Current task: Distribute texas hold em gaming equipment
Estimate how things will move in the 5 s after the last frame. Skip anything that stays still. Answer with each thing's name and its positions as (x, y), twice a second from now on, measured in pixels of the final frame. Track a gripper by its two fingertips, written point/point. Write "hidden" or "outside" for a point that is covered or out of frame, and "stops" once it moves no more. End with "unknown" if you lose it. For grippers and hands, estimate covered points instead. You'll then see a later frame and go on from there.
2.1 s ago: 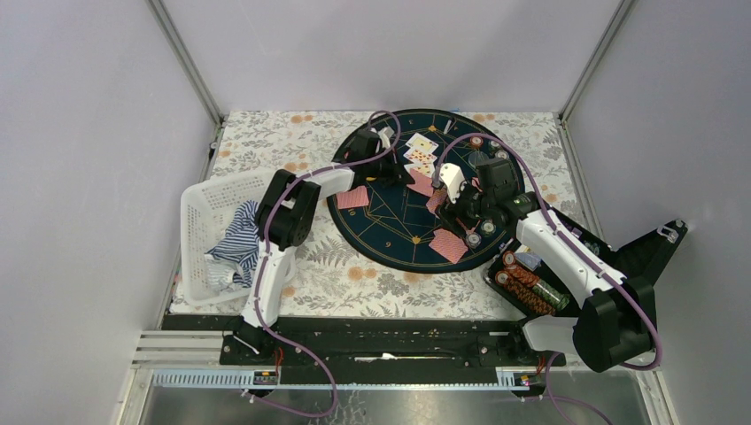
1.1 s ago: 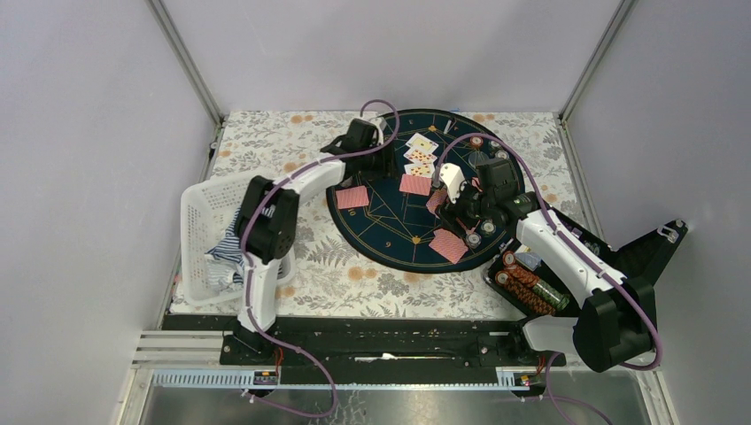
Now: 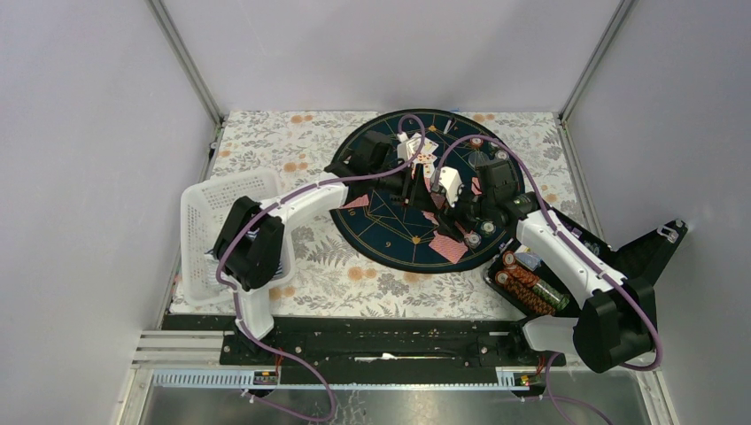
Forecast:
red-backed playing card: (434, 209) (432, 206) (420, 200) (405, 186) (417, 197) (420, 202) stops
robot's left gripper: (430, 209)/(437, 210) (429, 206)/(432, 206) (416, 199)/(416, 199) (399, 180)/(399, 180) (409, 199)/(409, 199) (403, 200)/(409, 198) (379, 196)/(405, 194) (370, 185)/(394, 196) (373, 178)/(393, 206) (386, 171)/(406, 201) (388, 167)/(410, 196)
robot's right gripper: (438, 231)/(448, 210) (439, 232)/(449, 212) (440, 232)/(450, 211) (439, 229)/(450, 208) (440, 228)/(451, 207) (440, 228)/(451, 207) (438, 230)/(448, 210) (431, 232)/(440, 212) (423, 236)/(429, 217) (419, 241)/(425, 222) (418, 240)/(423, 222)

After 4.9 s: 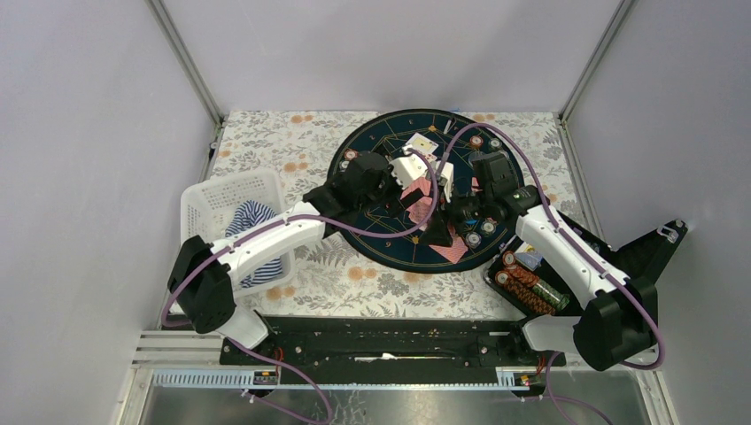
deck of red-backed cards: (424, 212) (425, 212) (426, 212) (426, 211) (427, 211) (426, 219) (421, 224) (411, 223) (401, 220) (390, 219) (382, 189)
robot's left gripper: (388, 168)/(409, 197) (388, 169)/(410, 198) (384, 172)/(406, 201) (392, 177)/(413, 207) (385, 185)/(407, 214) (395, 187)/(412, 193) (413, 217)/(425, 216) (423, 225)/(426, 224) (408, 213)/(410, 213) (381, 226)/(383, 225) (376, 183)/(377, 183)
robot's right gripper: (418, 241)/(424, 223) (416, 237)/(422, 220) (415, 236)/(421, 218) (416, 238)/(422, 221) (416, 236)/(422, 218) (420, 241)/(426, 221) (417, 244)/(423, 222) (416, 241)/(422, 219) (413, 237)/(424, 208) (433, 222)/(447, 197) (436, 224)/(451, 201)

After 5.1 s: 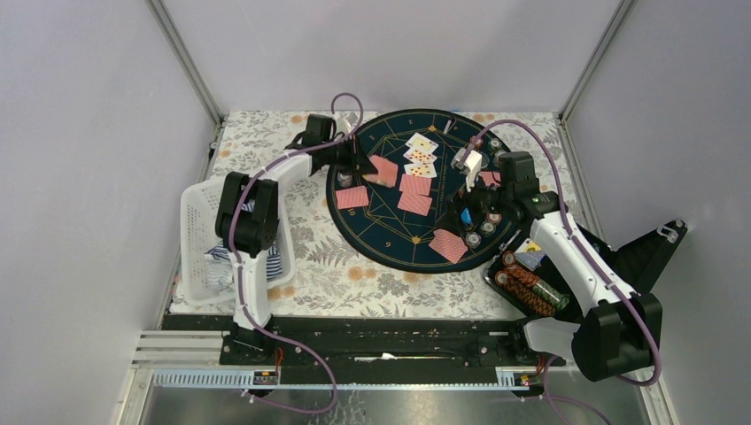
deck of red-backed cards: (380, 171) (387, 152) stops
robot's left gripper: (375, 172)/(377, 172) (381, 155)/(383, 154) (377, 149)/(381, 148) (362, 148)/(376, 144) (344, 124)/(370, 124) (318, 126)/(347, 138) (314, 162)/(340, 178) (310, 168)/(338, 180) (307, 165)/(337, 177) stops
robot's right gripper: (436, 223)/(451, 201) (436, 225)/(452, 203) (436, 225)/(451, 204) (435, 226)/(451, 204) (438, 221)/(456, 199) (445, 215)/(466, 194) (453, 172)/(481, 161) (449, 124)/(476, 129) (446, 123)/(471, 130) (442, 122)/(463, 128) (454, 122)/(456, 123)

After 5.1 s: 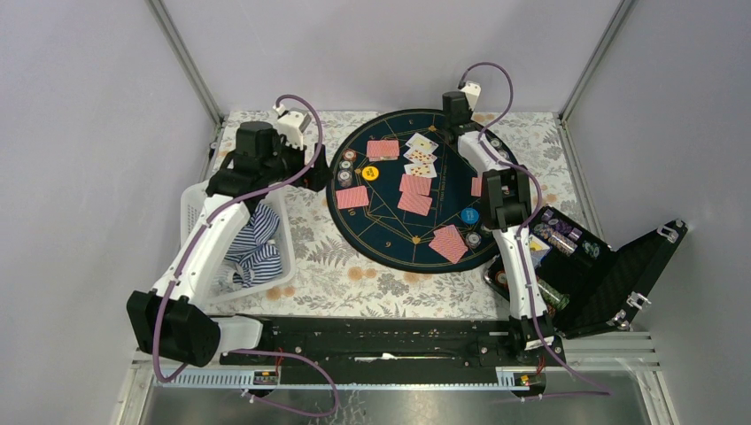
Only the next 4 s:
dark triangular poker marker: hidden hidden (428, 169) (416, 222) (421, 231) stops
robot's right gripper: (456, 123)/(456, 123) (449, 123)/(449, 123) (428, 170)/(428, 170) (420, 221)/(420, 221) (423, 227)/(423, 227) (422, 227)/(422, 227) (422, 231)/(424, 227) (420, 240)/(428, 224) (411, 220)/(428, 195)

